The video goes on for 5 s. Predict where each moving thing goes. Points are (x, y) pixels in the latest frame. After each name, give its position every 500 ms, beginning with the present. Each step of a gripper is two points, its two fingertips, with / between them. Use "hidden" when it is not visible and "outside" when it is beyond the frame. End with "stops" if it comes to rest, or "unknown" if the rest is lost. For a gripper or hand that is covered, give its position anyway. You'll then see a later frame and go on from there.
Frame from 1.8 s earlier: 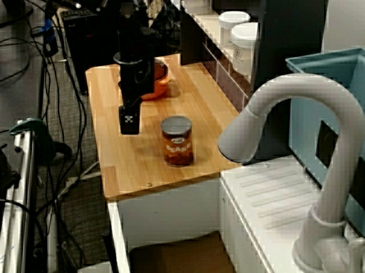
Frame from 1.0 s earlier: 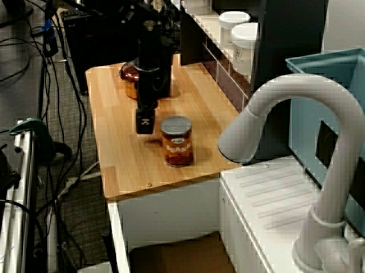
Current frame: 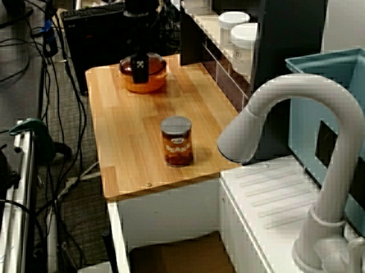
black robot gripper: (140, 82)/(144, 64) (141, 67)/(144, 53) (142, 59)/(144, 46) (144, 60)/(146, 46) (146, 60)/(148, 47) (146, 63)/(148, 50) (144, 66)/(146, 53) (142, 65)/(144, 55) (141, 65)/(143, 58) (142, 58)/(144, 53) (141, 67)/(142, 61)

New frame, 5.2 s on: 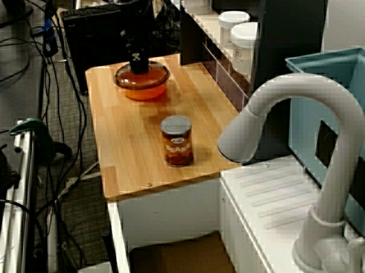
dark transparent lid with yellow knob: (141, 75) (146, 95) (151, 118) (154, 127) stops
black robot gripper: (140, 72)/(141, 66) (146, 93)/(148, 86) (153, 118)/(155, 107) (152, 121)/(154, 107) (144, 108)/(147, 92) (138, 95)/(141, 78) (135, 81)/(143, 66) (131, 72)/(143, 59) (124, 77)/(139, 63) (121, 86)/(136, 72) (129, 102)/(142, 84)

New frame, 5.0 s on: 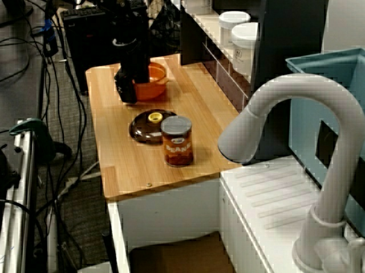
orange pot: (143, 81) (144, 78) (145, 67) (144, 44) (142, 27) (143, 14) (143, 10) (140, 18) (123, 24) (119, 27) (124, 31)
black robot gripper: (129, 102)/(142, 84) (129, 97)/(134, 90) (133, 80)/(137, 74) (134, 59)/(139, 53) (136, 44)/(140, 38) (141, 30)/(144, 25) (148, 22)/(149, 18) (151, 28)/(151, 23) (135, 36)/(135, 31) (131, 43)/(130, 37) (136, 49)/(135, 44)

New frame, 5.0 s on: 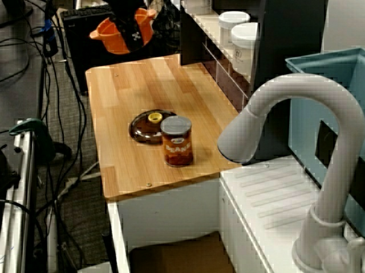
orange pot: (124, 31) (136, 52) (139, 62) (140, 70) (141, 74) (141, 77) stops
black robot gripper: (136, 49)/(135, 44) (147, 71)/(146, 65) (149, 81)/(148, 75) (149, 88)/(148, 82) (150, 88)/(145, 79) (150, 85)/(141, 73) (143, 80)/(140, 66) (138, 86)/(141, 70) (146, 94)/(154, 77) (156, 109)/(170, 91) (165, 128)/(186, 110)

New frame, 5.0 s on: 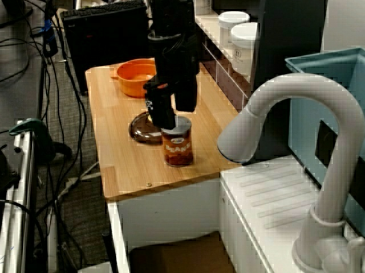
dark transparent lid with yellow knob: (154, 126) (154, 126) (154, 126) (154, 126) (154, 126) (154, 126) (152, 119) (152, 114) (153, 110) stops
can of beans: (177, 141) (177, 141) (177, 141) (177, 141) (177, 141) (168, 138) (160, 128) (153, 117) (143, 116) (140, 122) (140, 122)
black robot gripper: (165, 128)/(186, 110) (164, 144)/(184, 125) (163, 156)/(182, 136) (178, 154)/(197, 135) (187, 162)/(204, 140) (177, 162)/(195, 143) (167, 152)/(185, 135) (155, 135)/(174, 120) (151, 122)/(170, 109) (152, 119)/(170, 106) (149, 101)/(165, 91)

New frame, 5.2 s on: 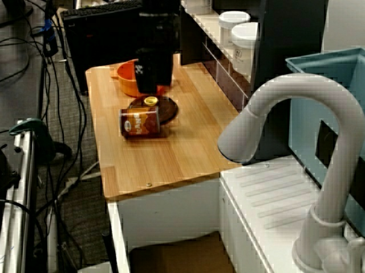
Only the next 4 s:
can of beans: (140, 122) (140, 122) (140, 122) (141, 126) (141, 126) (141, 136) (142, 157) (156, 201) (194, 271)
black robot gripper: (147, 93)/(163, 85) (128, 85)/(140, 74) (120, 105)/(126, 90) (126, 111)/(130, 95) (134, 112)/(137, 96) (138, 122)/(140, 104) (138, 139)/(140, 119) (137, 157)/(141, 134) (136, 163)/(140, 139)

